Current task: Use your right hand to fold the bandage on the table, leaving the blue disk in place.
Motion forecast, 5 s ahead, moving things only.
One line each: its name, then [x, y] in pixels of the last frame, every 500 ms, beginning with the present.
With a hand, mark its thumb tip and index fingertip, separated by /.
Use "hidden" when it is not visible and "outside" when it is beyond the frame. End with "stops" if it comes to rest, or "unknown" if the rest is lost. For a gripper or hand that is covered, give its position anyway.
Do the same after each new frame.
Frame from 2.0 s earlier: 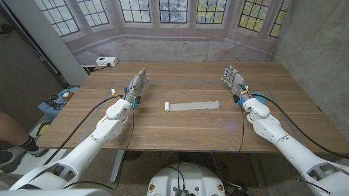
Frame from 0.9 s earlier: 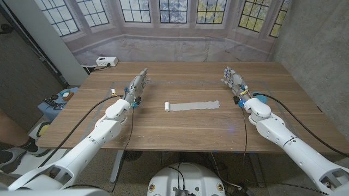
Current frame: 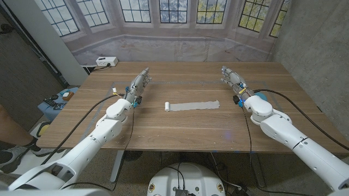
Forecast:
right robot hand: [223, 67]/[222, 70] [219, 67]/[220, 70] [216, 69]/[219, 71] [215, 73]/[218, 73] [214, 76]/[217, 76] [215, 80]/[219, 79] [213, 83]/[219, 82] [212, 86]/[219, 84] [210, 89]/[219, 87] [209, 91]/[217, 90] [207, 93]/[216, 94]

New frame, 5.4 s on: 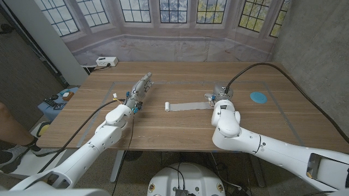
right robot hand: [205, 95]/[215, 96] [205, 97]/[215, 98] [206, 99]/[215, 101] [207, 100]/[215, 102] [207, 101]/[215, 103] [207, 102]/[215, 103] [207, 103]/[216, 104] [208, 103]/[216, 104] [207, 103]/[215, 104] stops

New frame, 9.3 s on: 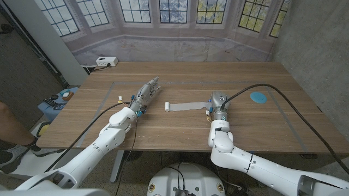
robot's right hand: [210, 101] [211, 104] [212, 105] [213, 106] [212, 106] [211, 109] [210, 110] [209, 109] [209, 108] [209, 106] [209, 103]

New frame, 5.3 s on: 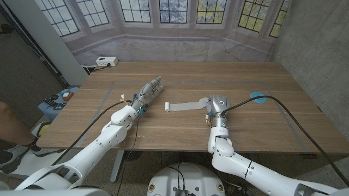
right robot hand: [208, 101]/[213, 102] [208, 99]/[212, 100] [207, 99]/[212, 100] [205, 99]/[209, 99] [203, 98]/[207, 98] [202, 98]/[207, 98] [201, 98]/[206, 98] [200, 98]/[204, 99] [198, 99]/[202, 99] [196, 99]/[201, 99] [194, 99]/[198, 99]

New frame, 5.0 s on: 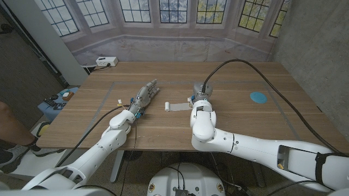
right robot hand: [194, 99]/[198, 99] [191, 99]/[196, 100] [190, 99]/[194, 100] [188, 99]/[192, 100] [185, 99]/[190, 100] [183, 100]/[188, 100] [181, 100]/[185, 100] [179, 100]/[183, 100] [177, 100]/[181, 100] [175, 100]/[179, 100] [174, 99]/[178, 100]

